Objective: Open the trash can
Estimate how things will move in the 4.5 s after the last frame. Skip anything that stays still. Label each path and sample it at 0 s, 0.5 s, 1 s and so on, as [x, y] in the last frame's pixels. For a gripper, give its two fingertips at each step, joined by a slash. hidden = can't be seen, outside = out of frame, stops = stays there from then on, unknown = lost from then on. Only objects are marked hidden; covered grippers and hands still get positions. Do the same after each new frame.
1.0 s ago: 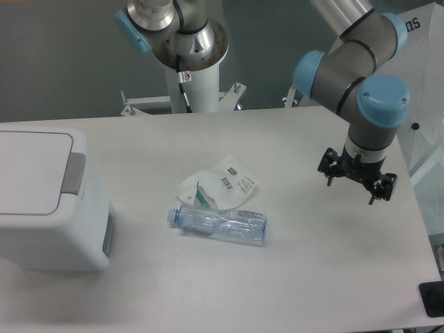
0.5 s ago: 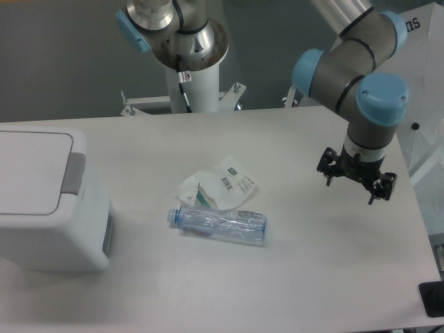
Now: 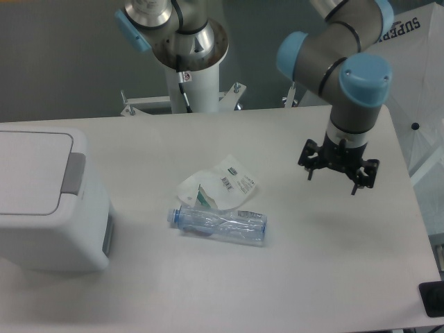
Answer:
gripper: [357, 188]/[317, 175] [315, 194]/[272, 187] [248, 200]/[203, 193] [176, 197]/[125, 187] [136, 190]/[83, 177] [132, 191]/[81, 178] [133, 191]/[83, 179] [150, 192]/[97, 180] [249, 194]/[198, 188] [322, 202]/[274, 195]

